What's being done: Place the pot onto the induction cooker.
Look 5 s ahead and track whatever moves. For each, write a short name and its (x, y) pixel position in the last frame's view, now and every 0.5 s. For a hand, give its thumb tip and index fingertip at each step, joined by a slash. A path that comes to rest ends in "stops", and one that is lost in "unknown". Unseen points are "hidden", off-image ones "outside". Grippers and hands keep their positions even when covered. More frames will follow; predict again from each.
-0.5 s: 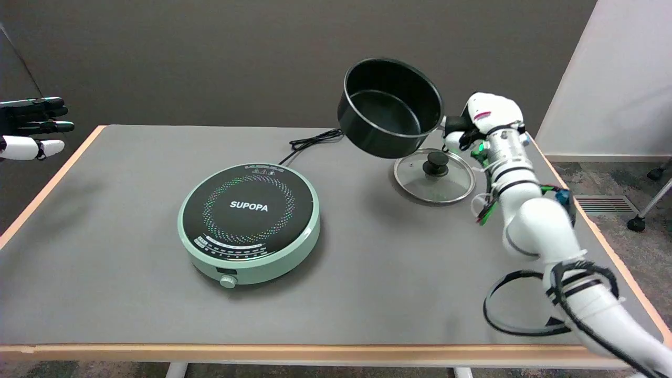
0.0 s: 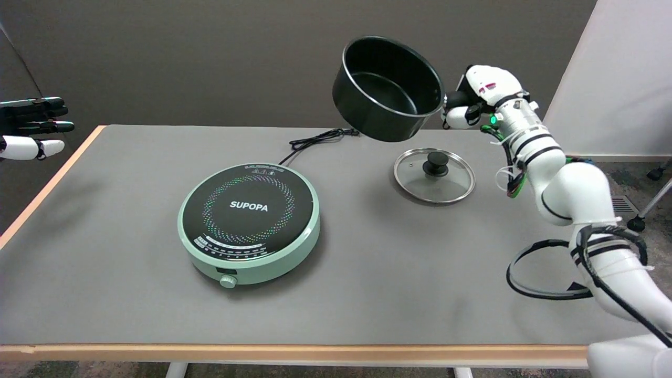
black saucepan: (393, 90) (350, 106) (308, 121) (261, 156) (227, 177) (208, 177) (204, 176) (212, 177) (223, 180) (233, 183) (236, 184)
right robot hand: (446, 114)/(455, 105) (410, 117)/(416, 106) (374, 120)/(378, 107) (332, 139)/(333, 125) (300, 153)/(300, 138) (281, 154)/(281, 140) (277, 153)/(277, 139) (283, 155)/(284, 142) (291, 159)/(292, 146) (299, 164)/(301, 151) (302, 165)/(304, 152)

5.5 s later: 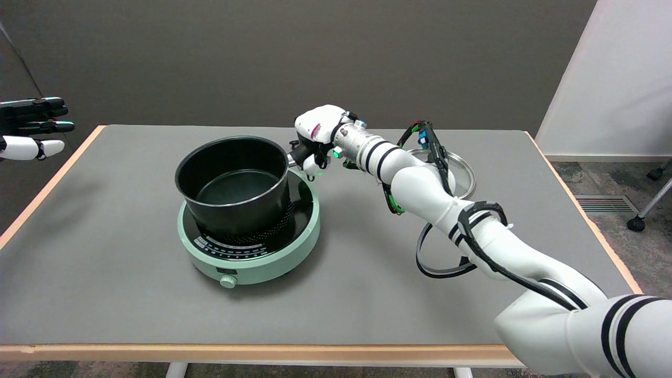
right robot hand: (304, 165)/(307, 152) (302, 163)/(304, 150) (304, 165)/(307, 152) (307, 168)/(310, 156) (309, 172)/(312, 159) (308, 176)/(305, 159) (311, 192)/(289, 140) (318, 200)/(272, 115) (336, 191)/(288, 92) (373, 172)/(332, 58) (410, 153)/(376, 25)

